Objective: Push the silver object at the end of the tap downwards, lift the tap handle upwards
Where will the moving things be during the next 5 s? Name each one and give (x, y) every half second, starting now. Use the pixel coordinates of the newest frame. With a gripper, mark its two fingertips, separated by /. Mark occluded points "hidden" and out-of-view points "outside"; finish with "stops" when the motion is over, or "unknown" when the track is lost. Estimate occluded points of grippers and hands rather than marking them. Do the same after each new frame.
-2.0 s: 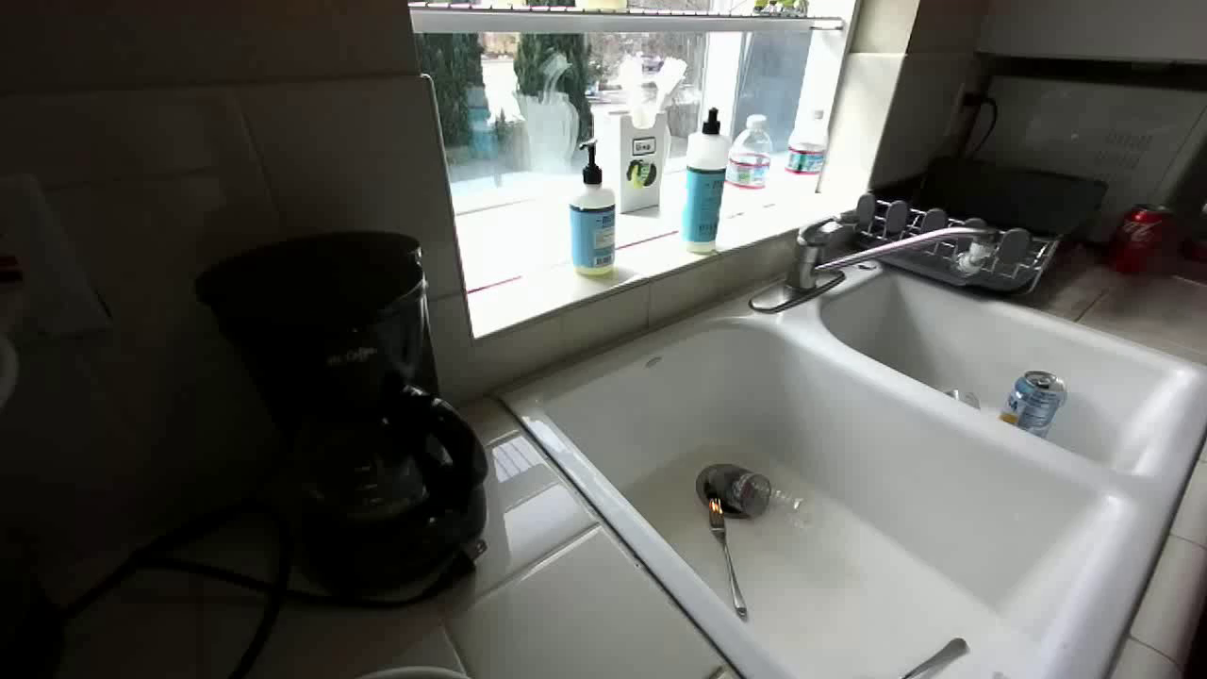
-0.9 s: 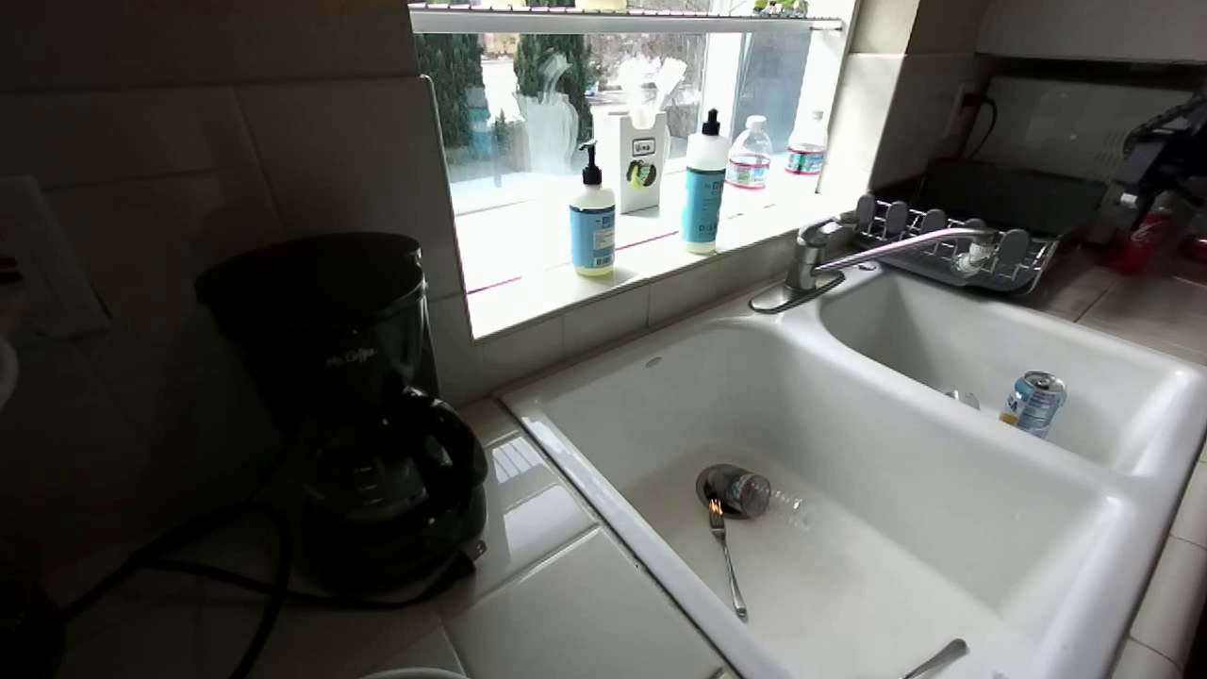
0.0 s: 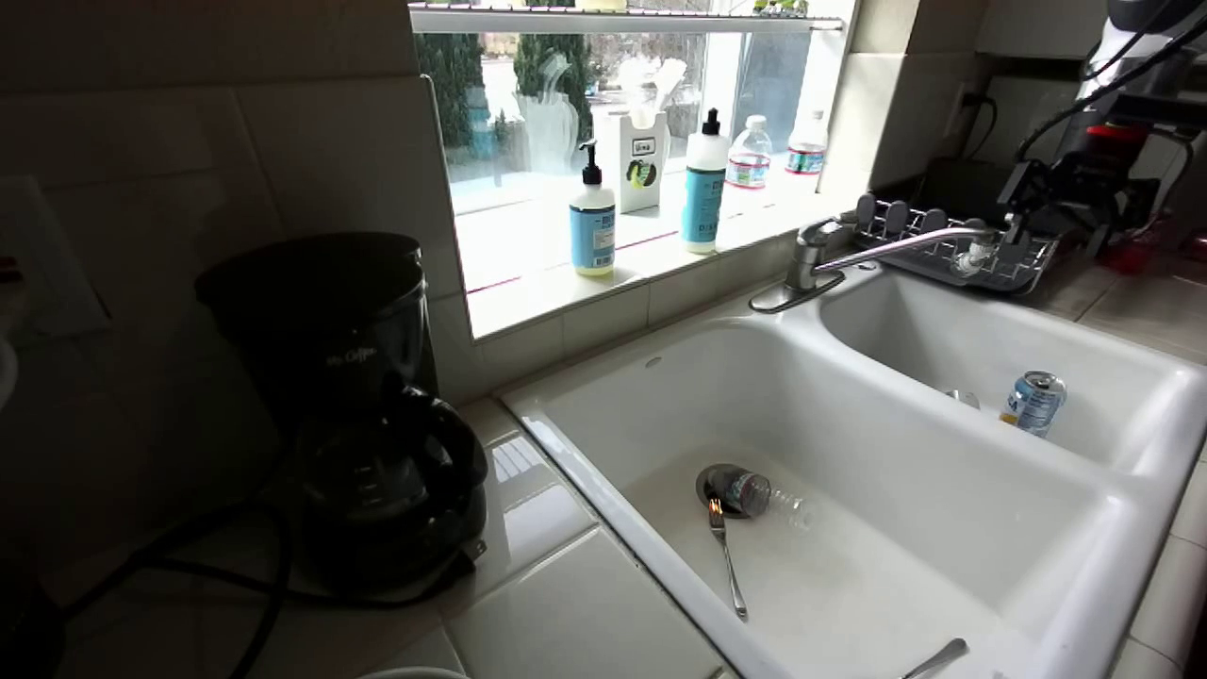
black robot gripper: (1009, 238)/(1090, 257) (1000, 241)/(1081, 259) (984, 234)/(1064, 262) (970, 229)/(1050, 264) (956, 229)/(1034, 266) (960, 232)/(1037, 275) (966, 220)/(1045, 259) (956, 174)/(1031, 194) (927, 166)/(999, 172) (969, 181)/(1029, 199) (971, 171)/(1031, 200)

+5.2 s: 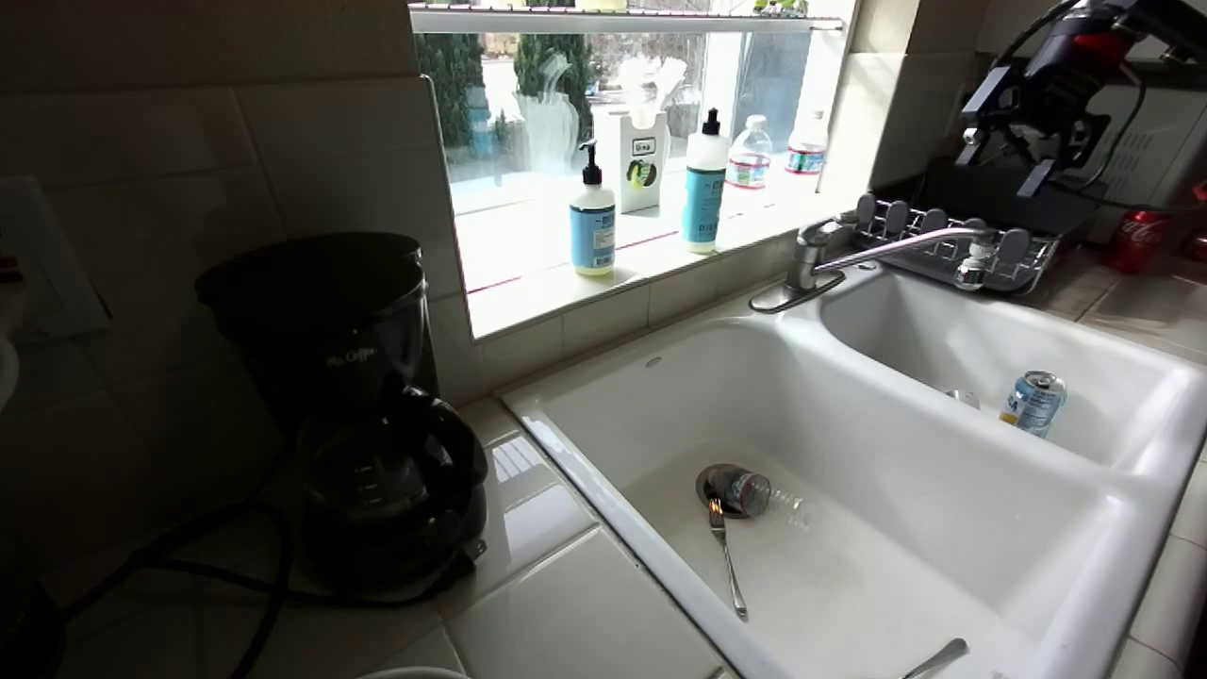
black robot gripper: (962, 162)/(1024, 194) (921, 173)/(987, 203) (892, 175)/(954, 204) (845, 190)/(904, 208) (830, 204)/(889, 219) (828, 210)/(878, 220) (827, 216)/(867, 222) (826, 219)/(858, 221) (828, 204)/(857, 209) (831, 181)/(864, 192) (851, 171)/(902, 181)

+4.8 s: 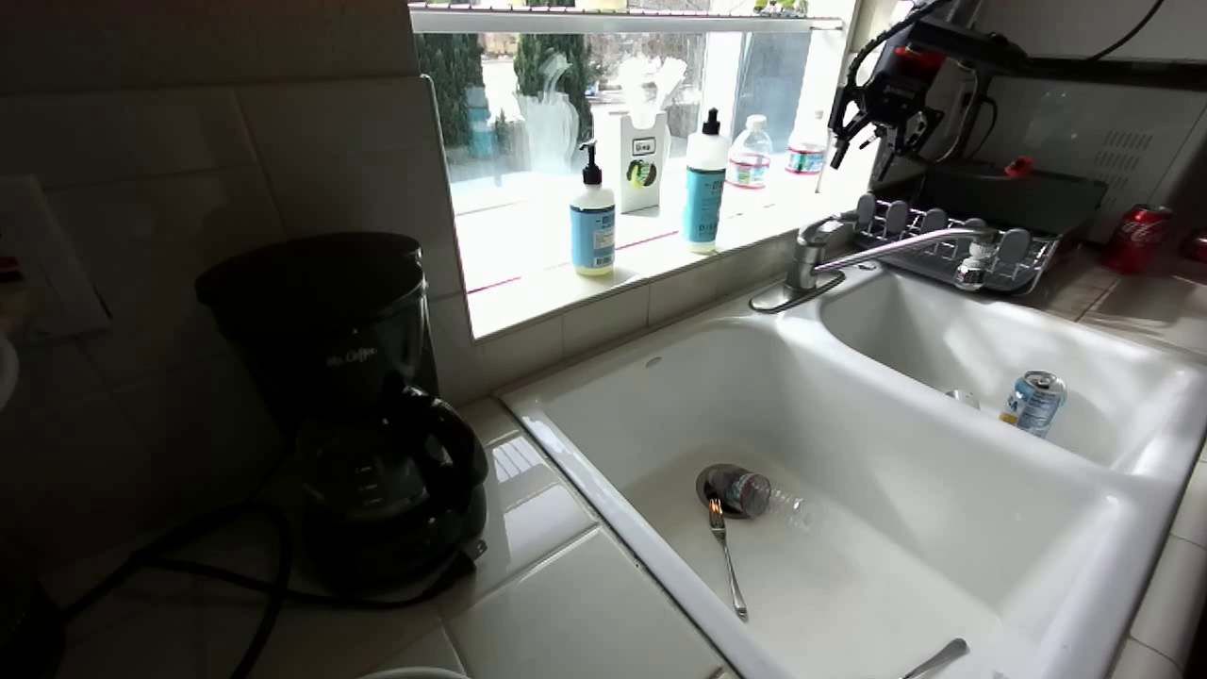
black robot gripper: (834, 166)/(875, 181) (872, 180)/(929, 185) (879, 203)/(924, 202) (863, 228)/(896, 221) (847, 231)/(875, 223) (831, 232)/(854, 223) (824, 226)/(843, 221) (826, 216)/(843, 212) (828, 208)/(844, 205) (830, 201)/(844, 198) (832, 194)/(845, 192)

